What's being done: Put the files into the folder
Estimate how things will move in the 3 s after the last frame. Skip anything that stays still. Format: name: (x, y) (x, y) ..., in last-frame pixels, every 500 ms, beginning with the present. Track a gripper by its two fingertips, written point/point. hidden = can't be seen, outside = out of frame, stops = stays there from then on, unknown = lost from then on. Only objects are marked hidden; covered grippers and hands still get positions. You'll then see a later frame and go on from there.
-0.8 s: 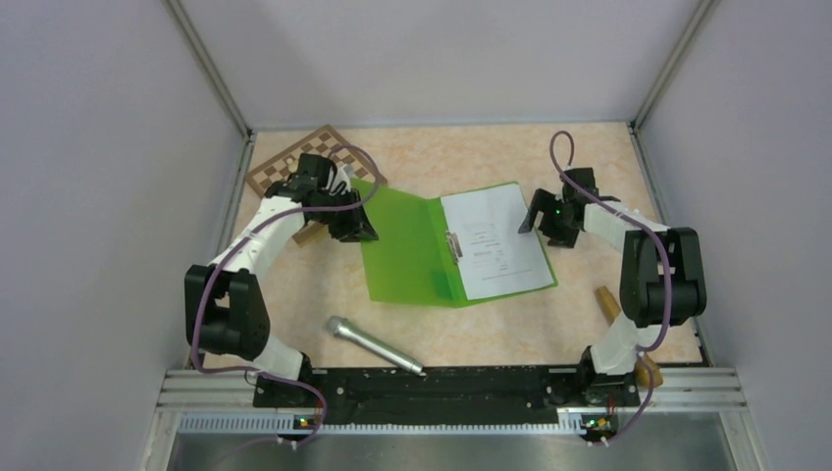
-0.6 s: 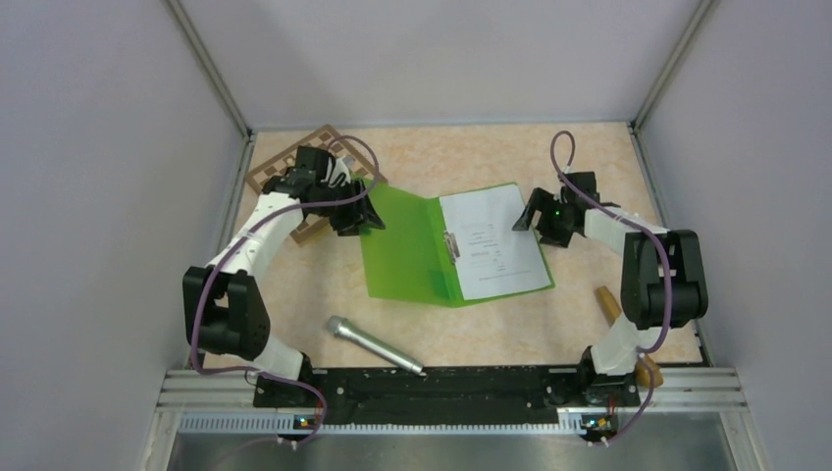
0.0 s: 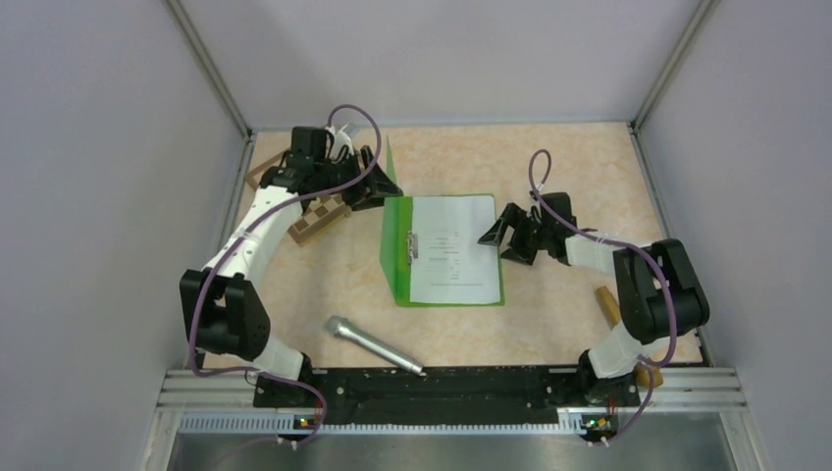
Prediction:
robot's left gripper: (389, 202)/(402, 193) (401, 203)/(415, 194) (438, 226)/(452, 220) (432, 201)/(446, 197) (369, 219)/(384, 212) (366, 237)/(381, 230) (351, 201)/(369, 196)
robot's right gripper: (480, 242)/(500, 255) (475, 243)/(495, 257) (480, 241)/(504, 256) (543, 221)/(577, 237) (458, 254)/(484, 257) (457, 255)/(486, 257) (502, 198)/(543, 200)

